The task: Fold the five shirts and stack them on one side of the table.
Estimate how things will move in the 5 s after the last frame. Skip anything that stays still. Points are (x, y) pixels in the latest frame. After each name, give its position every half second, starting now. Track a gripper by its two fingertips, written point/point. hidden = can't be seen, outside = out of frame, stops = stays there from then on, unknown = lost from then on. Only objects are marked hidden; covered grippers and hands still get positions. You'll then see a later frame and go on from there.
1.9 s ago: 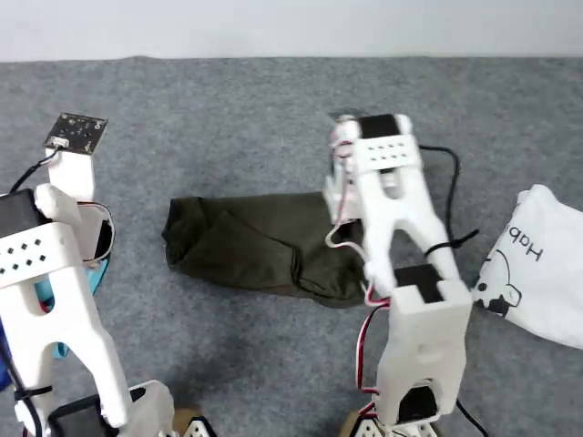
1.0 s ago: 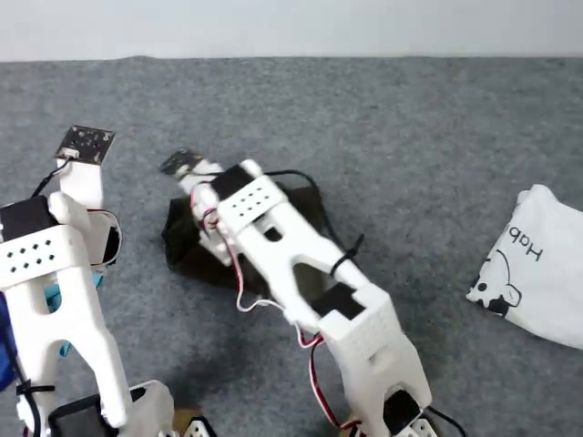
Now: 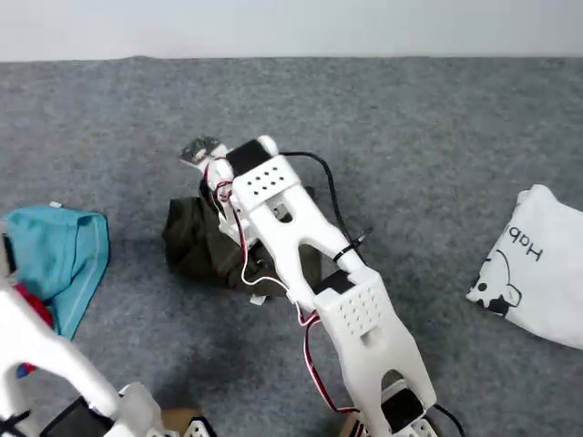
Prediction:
right gripper: (244, 237)/(253, 231) (202, 237)/(209, 230) (193, 244)/(200, 237) (188, 213)/(196, 205) (192, 245)/(199, 237) (170, 249)/(177, 240) (198, 194)/(206, 187) (189, 198)/(197, 191) (222, 182)/(230, 176) (291, 179)/(300, 175) (290, 200)/(299, 195)

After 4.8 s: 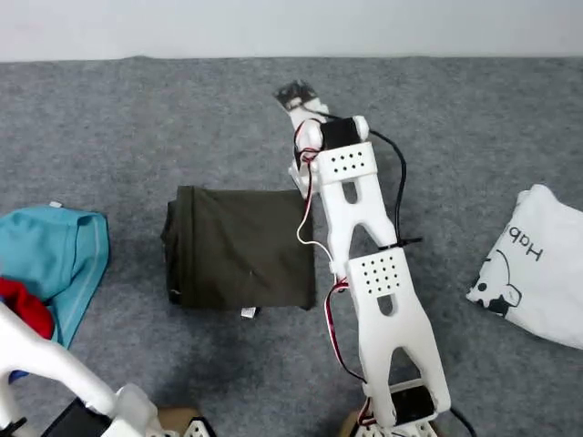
dark olive shirt: (240, 248) (240, 248) (238, 249) (237, 250) (237, 250) (237, 250) (237, 250) (244, 248) (271, 245) (287, 229) (279, 216)
right gripper: (311, 191)/(320, 187) (259, 214)/(269, 209) (206, 255)/(215, 248) (188, 275)/(198, 267) (225, 245)/(239, 238) (254, 237)/(273, 226) (261, 250)/(282, 236) (280, 246)/(290, 240) (304, 218)/(313, 214) (321, 195)/(324, 187) (302, 178)/(312, 169)

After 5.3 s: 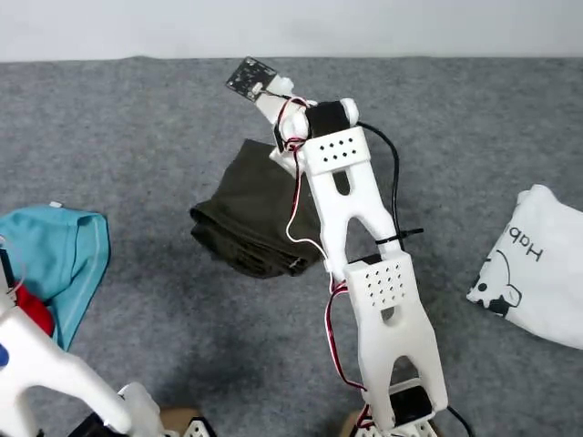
dark olive shirt: (274, 208) (274, 208) (274, 209) (273, 210) (272, 212) (271, 212) (271, 212) (271, 212) (270, 212) (269, 211) (298, 197)
left gripper: outside outside outside outside (16, 271)/(3, 273) (16, 271)/(3, 273) (19, 269)/(5, 271) (23, 267)/(8, 269) (24, 267)/(9, 269) (26, 267)/(11, 269) (31, 265)/(15, 266)
right gripper: (291, 168)/(304, 158) (272, 204)/(283, 197) (252, 223)/(263, 216) (233, 230)/(243, 223) (213, 237)/(223, 230) (220, 210)/(230, 204) (254, 194)/(273, 192) (267, 201)/(295, 202) (271, 201)/(291, 202) (274, 202)/(287, 202) (297, 172)/(307, 172)

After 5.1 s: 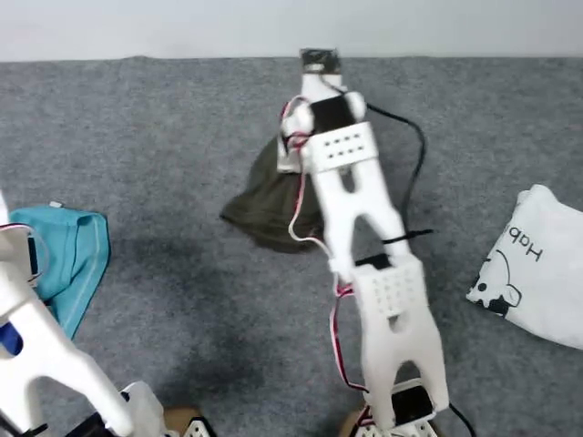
dark olive shirt: (305, 193) (419, 218) (494, 239) (540, 248) (548, 257) stops
left gripper: (32, 264)/(16, 266) (32, 264)/(16, 266) (46, 256)/(29, 257) (57, 250)/(40, 250) (59, 249)/(42, 249) (64, 253)/(47, 253) (66, 254)/(48, 254) (66, 254)/(48, 254) (69, 258)/(52, 258) (73, 261)/(56, 261) outside
right gripper: (302, 164)/(312, 164) (405, 187)/(415, 187) (488, 216)/(498, 217) (548, 229)/(558, 231) (568, 241)/(578, 245) (573, 242)/(581, 248) (541, 239)/(557, 245) (516, 236)/(533, 241) (513, 223)/(529, 228) (512, 215)/(526, 219) (499, 236)/(512, 239)

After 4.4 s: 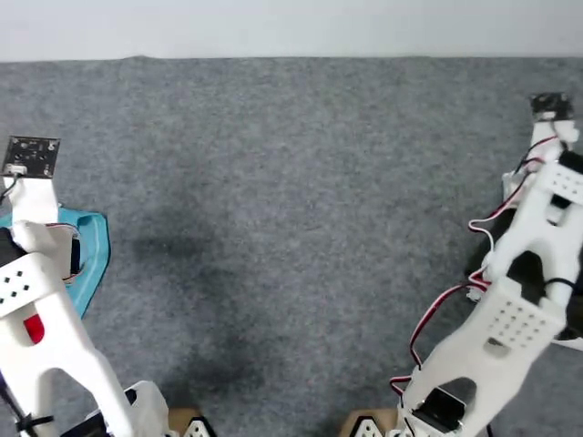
red shirt: (14, 319) (14, 319) (14, 319) (13, 302) (12, 261) (11, 220) (84, 146) (77, 223) stops
blue shirt: (5, 351) (5, 351) (5, 351) (4, 337) (3, 303) (3, 269) (53, 173) (44, 239) (44, 241) (43, 241) (39, 238)
left gripper: (73, 261)/(56, 261) outside outside outside outside outside (18, 155)/(7, 157) outside outside (18, 269)/(3, 259) outside
right gripper: (515, 211)/(529, 215) (501, 232)/(515, 235) (488, 252)/(501, 255) (480, 264)/(492, 268) (479, 265)/(491, 269) (478, 266)/(490, 269) (476, 279)/(488, 282) (473, 291)/(485, 295) (464, 292)/(476, 295) (454, 300)/(466, 304) (453, 300)/(465, 304)

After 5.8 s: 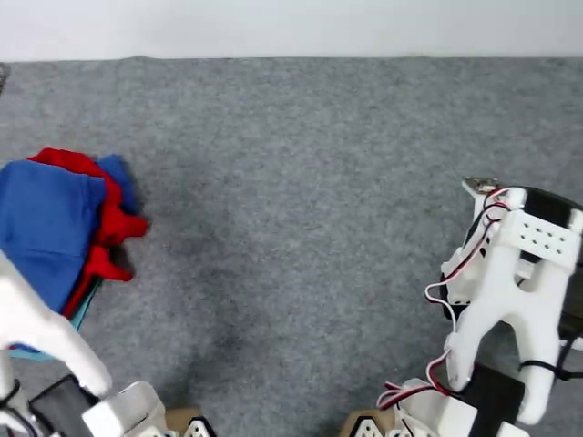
red shirt: (77, 227) (62, 226) (47, 225) (42, 220) (51, 207) (64, 216) (78, 230) (80, 218) (65, 166) (160, 135) (240, 182)
blue shirt: (46, 237) (33, 217) (21, 198) (14, 175) (14, 147) (13, 181) (12, 230) (13, 255) (17, 245) (21, 240) (23, 239)
left gripper: outside outside outside outside outside outside outside (84, 213)/(65, 203) (47, 142)/(34, 136) (122, 108)/(112, 103) (212, 151)/(199, 143)
right gripper: (452, 300)/(464, 304) (444, 301)/(456, 304) (436, 302)/(448, 304) (431, 302)/(443, 304) (431, 302)/(443, 304) (428, 302)/(440, 303) (425, 301)/(437, 303) stops

